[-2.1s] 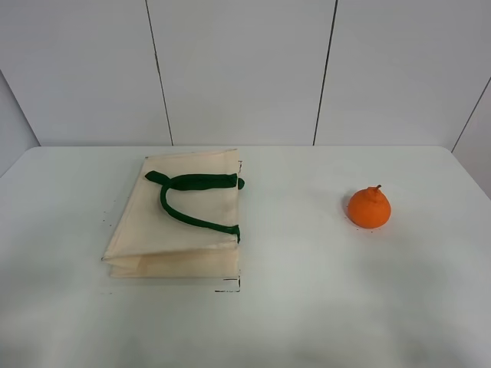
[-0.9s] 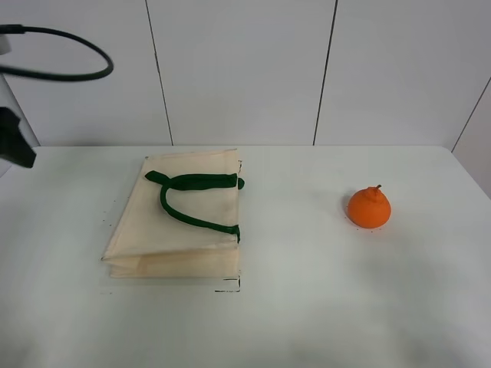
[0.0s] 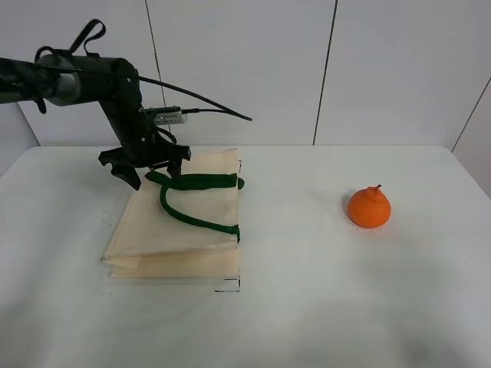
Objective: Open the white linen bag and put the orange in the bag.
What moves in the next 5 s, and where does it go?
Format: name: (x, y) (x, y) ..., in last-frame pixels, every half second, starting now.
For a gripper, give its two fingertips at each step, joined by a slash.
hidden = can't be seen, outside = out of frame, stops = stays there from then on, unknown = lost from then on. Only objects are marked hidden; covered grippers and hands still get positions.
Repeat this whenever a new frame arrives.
white linen bag with green handles: (180, 216) (180, 216) (180, 216) (180, 215) (178, 208) (176, 200) (177, 197) (177, 194) stops
orange: (369, 208) (369, 208) (369, 208) (369, 208) (369, 208) (369, 208) (369, 208) (369, 208) (371, 208) (355, 185) (315, 130)
left gripper: (137, 189)/(176, 182) (144, 201)/(183, 198) (153, 212)/(179, 209) (163, 195)/(168, 194) (149, 118)/(156, 118) (137, 69)/(145, 70) (135, 62)/(143, 64) (133, 55)/(142, 57) (133, 54)/(141, 55) (134, 54)/(143, 55) (138, 54)/(146, 55)
right gripper: outside outside outside outside outside outside outside (349, 205)/(395, 202) (347, 210)/(393, 204) (334, 188)/(375, 182) (306, 130)/(336, 125)

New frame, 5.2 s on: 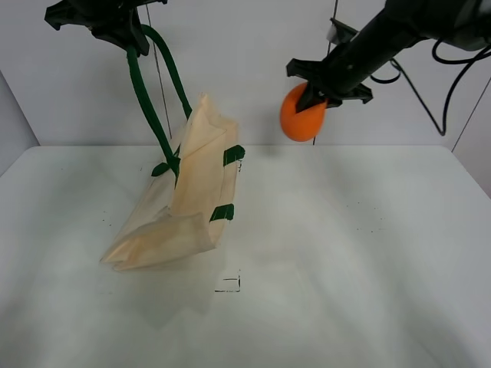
white linen bag with green handles: (180, 194) (180, 194) (180, 194) (182, 196) (183, 198) (183, 198) (183, 198) (183, 198) (183, 198) (183, 198) (184, 204)
orange: (302, 113) (209, 155) (200, 169) (184, 193) (173, 207) (173, 207) (173, 207) (173, 207) (173, 207) (173, 207) hidden
left gripper: (139, 54)/(147, 55) (139, 54)/(147, 55) (139, 54)/(147, 55) (139, 54)/(148, 56) (139, 54)/(148, 56) (139, 54)/(148, 56) (139, 54)/(148, 56) (139, 54)/(148, 56) (139, 54)/(149, 56) (140, 55)/(149, 57) (150, 81)/(158, 82)
right gripper: (297, 112)/(324, 107) (205, 153)/(230, 149) (187, 167)/(220, 164) (205, 173)/(246, 165) (260, 165)/(304, 155) (339, 155)/(385, 152) (363, 143)/(412, 142) outside outside outside outside

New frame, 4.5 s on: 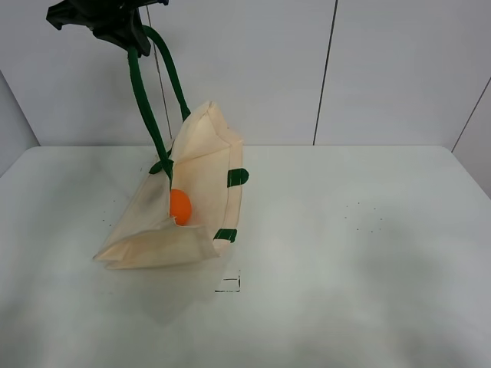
white linen bag with green handles: (183, 198) (184, 204) (184, 213) (183, 219) stops
left gripper: (140, 54)/(149, 56) (149, 80)/(157, 81) (163, 123)/(178, 124) (160, 161)/(190, 161) (126, 158)/(164, 159) (88, 160)/(128, 159) (51, 174)/(95, 170) (11, 218)/(51, 214) outside outside outside

